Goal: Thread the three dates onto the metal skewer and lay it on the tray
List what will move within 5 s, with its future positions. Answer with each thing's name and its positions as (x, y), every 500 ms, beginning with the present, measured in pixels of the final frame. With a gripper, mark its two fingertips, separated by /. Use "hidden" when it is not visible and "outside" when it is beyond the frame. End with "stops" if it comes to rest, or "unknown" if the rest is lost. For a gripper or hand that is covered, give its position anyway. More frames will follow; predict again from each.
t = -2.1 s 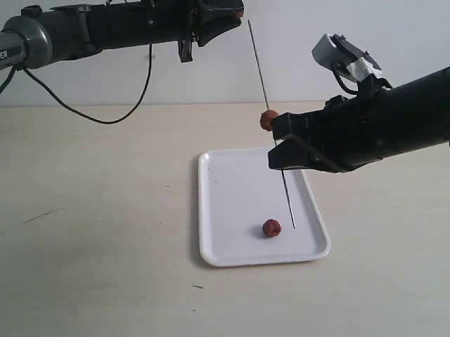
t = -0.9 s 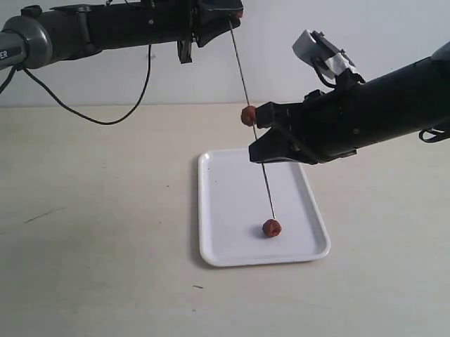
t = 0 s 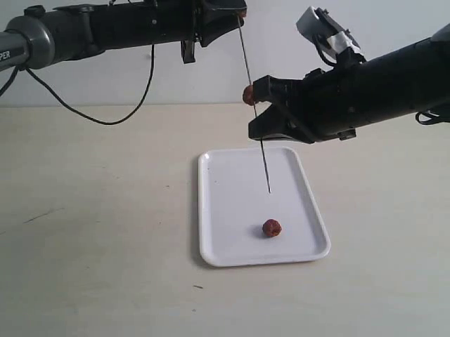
metal skewer: (253, 98) (247, 83) (245, 70) (253, 65) (269, 58) (302, 21) (367, 62) (372, 72) (373, 67) stops
red date: (252, 95) (246, 85) (243, 72) (253, 64) (270, 55) (301, 4) (359, 42) (366, 55) (367, 51) stops
red date: (238, 14) (240, 14) hidden (246, 5) (265, 0) hidden hidden (343, 5) (344, 1) stops
robot's left gripper: (247, 19)/(250, 3) (246, 20)/(250, 4) (256, 30)/(260, 16) (259, 40)/(264, 26) (255, 35)/(258, 24) (242, 72)/(252, 62) (258, 161)/(266, 182) (272, 192)/(260, 223) (276, 212)/(248, 237) (286, 215)/(259, 240) (287, 223)/(261, 246)
robot's right gripper: (250, 131)/(251, 131) (242, 119)/(243, 119) (235, 108)/(236, 109) (246, 101)/(247, 101) (265, 93)/(266, 93) (292, 52)/(293, 52) (362, 89)/(364, 89) (371, 99)/(373, 99) (374, 92)/(376, 92) stops

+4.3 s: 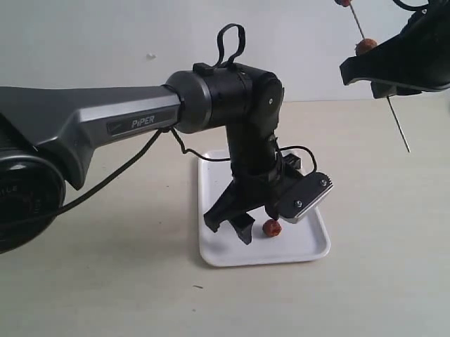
metal skewer: (371, 65) (371, 65) (371, 64) (371, 64) (373, 67) (377, 74) (397, 103) (406, 143) (360, 181) (342, 155) (327, 144)
red date: (366, 48) (366, 48) (366, 47) (366, 47) (367, 51) (371, 60) (392, 97) (403, 139) (352, 171) (336, 147) (322, 138)
red date: (343, 0) (343, 0) (343, 0) (342, 0) (344, 1) (346, 8) (366, 49) (375, 95) (324, 126) (307, 95) (293, 82)
red date: (271, 228) (271, 228) (271, 228) (271, 228) (266, 229) (265, 209) hidden hidden (281, 32) (270, 29) (264, 28)
robot's left gripper: (274, 219)/(245, 243) (287, 221)/(259, 246) (281, 228)/(267, 241) (280, 229)/(267, 241) (275, 229)/(262, 241) (273, 209)/(261, 222) (256, 188)/(252, 204) (274, 155)/(281, 161) (289, 35)/(294, 21) (272, 31)/(278, 15) (269, 31)/(274, 14)
robot's right gripper: (374, 92)/(376, 91) (374, 91)/(376, 91) (373, 91)/(375, 90) (373, 91)/(375, 90) (375, 93)/(376, 93) (379, 101)/(381, 101) (406, 132)/(407, 132) (420, 175)/(422, 175) (369, 208)/(370, 208) (352, 187)/(354, 186) (332, 182)/(333, 182)

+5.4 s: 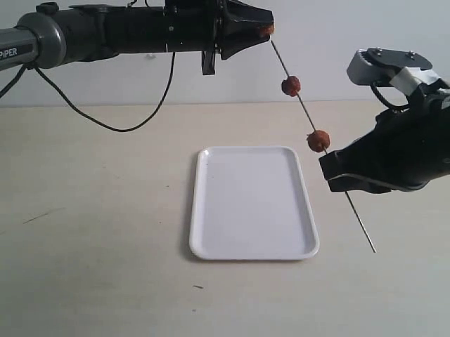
metal skewer: (323, 147) (320, 150) (318, 152) (315, 155) (322, 157) (327, 152) (327, 145) stops
red date: (319, 141) (315, 143) (312, 145) (309, 147) (317, 148) (322, 144) (322, 137) stops
red date: (291, 86) (287, 88) (283, 90) (278, 92) (288, 95) (294, 90) (293, 81) (292, 82) stops
red date: (266, 29) (271, 35) (277, 41) (283, 48) (271, 40) (263, 36) (262, 36) (263, 36) (264, 35) (273, 39) (276, 40)
robot's left gripper: (272, 34)/(276, 16) (279, 40)/(284, 23) (294, 61)/(301, 45) (294, 54)/(301, 38) (276, 40)/(282, 24) (275, 40)/(280, 23) (276, 43)/(281, 27) (274, 41)/(280, 25) (276, 40)/(282, 24) (286, 43)/(292, 26) (289, 40)/(292, 32)
robot's right gripper: (328, 184)/(329, 184) (326, 181)/(327, 181) (320, 180)/(321, 180) (320, 190)/(321, 189) (331, 193)/(333, 193) (330, 183)/(331, 183) stops

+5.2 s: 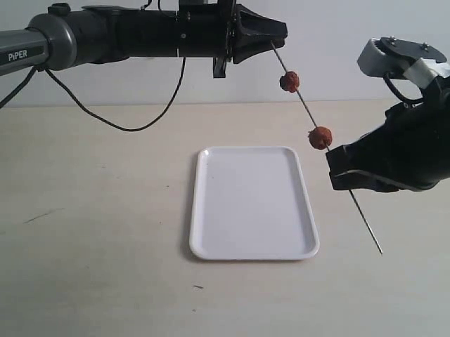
metal skewer: (326, 147) (322, 128) (307, 123) (304, 107) (309, 93) (316, 90) (310, 120) (310, 160) (312, 180) (297, 191) (271, 207)
red date: (320, 138) (314, 117) (304, 113) (302, 100) (307, 91) (314, 86) (305, 113) (302, 148) (306, 171) (295, 182) (270, 201)
red date: (289, 81) (283, 66) (276, 58) (273, 50) (293, 51) (303, 49) (291, 78) (285, 114) (292, 136) (287, 148) (265, 170)
red date: (276, 39) hidden hidden hidden (283, 23) (300, 22) (286, 52) (278, 91) (288, 113) (287, 127) (266, 150)
robot's left gripper: (289, 40)/(292, 32) (289, 34)/(291, 26) (288, 33)/(291, 26) (288, 35)/(291, 29) (289, 44)/(295, 27) (290, 43)/(295, 25) (267, 45)/(272, 29) (262, 69)/(269, 56) (230, 86)/(238, 75) (196, 120)/(202, 112) (184, 144)/(188, 139)
robot's right gripper: (331, 181)/(332, 181) (326, 155)/(328, 155) (313, 152)/(314, 152) (313, 136)/(315, 136) (313, 129)/(314, 129) (315, 123)/(316, 123) (310, 147)/(311, 147) (306, 174)/(308, 174) (315, 215)/(317, 215) (294, 209)/(296, 209) (270, 236)/(271, 236)

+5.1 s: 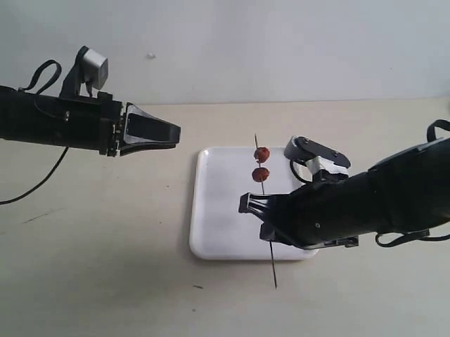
metal skewer: (266, 211) (260, 205) (257, 218) stops
red date: (265, 205) (259, 201) (255, 211) stops
red date: (260, 174) (255, 171) (252, 183) stops
red date: (262, 154) (256, 153) (252, 168) stops
robot's left gripper: (179, 142)/(183, 136) (146, 134)/(150, 127) (146, 127)/(149, 123) (122, 122)/(122, 122) outside/(0, 118) outside outside outside outside stops
robot's right gripper: (265, 233)/(266, 234) (259, 225)/(262, 226) (248, 201)/(265, 206) (283, 167)/(302, 165) (337, 146)/(355, 142) (413, 88)/(413, 88) outside outside outside outside outside

